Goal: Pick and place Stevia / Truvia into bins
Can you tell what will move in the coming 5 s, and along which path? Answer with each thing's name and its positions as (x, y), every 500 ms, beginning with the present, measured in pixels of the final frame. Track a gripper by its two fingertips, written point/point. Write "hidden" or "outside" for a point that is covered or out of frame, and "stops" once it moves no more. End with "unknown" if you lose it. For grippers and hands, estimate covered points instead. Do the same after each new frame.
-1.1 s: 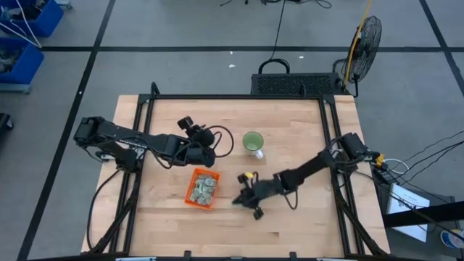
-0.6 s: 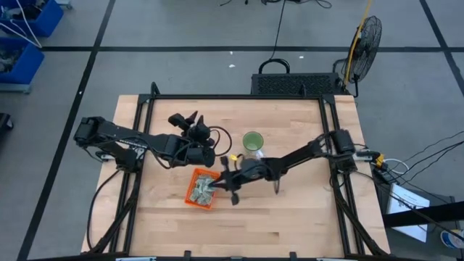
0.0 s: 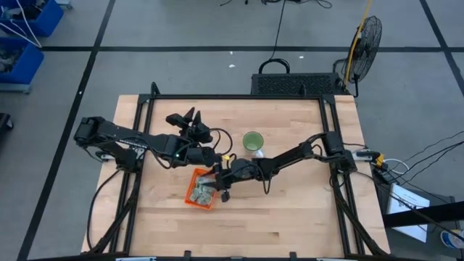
robot's left gripper: (194, 107)/(199, 111) (185, 106)/(190, 110) (159, 115)/(164, 121) (165, 127)/(169, 132) (179, 151)/(180, 157) (178, 142)/(179, 148) (182, 151)/(182, 157) stops
robot's right gripper: (201, 183)/(200, 176) (232, 165)/(232, 158) (273, 158)/(274, 151) (289, 157)/(289, 149) (292, 156)/(292, 149) (294, 156)/(294, 149) (293, 158)/(293, 151) (290, 160)/(290, 153) stops

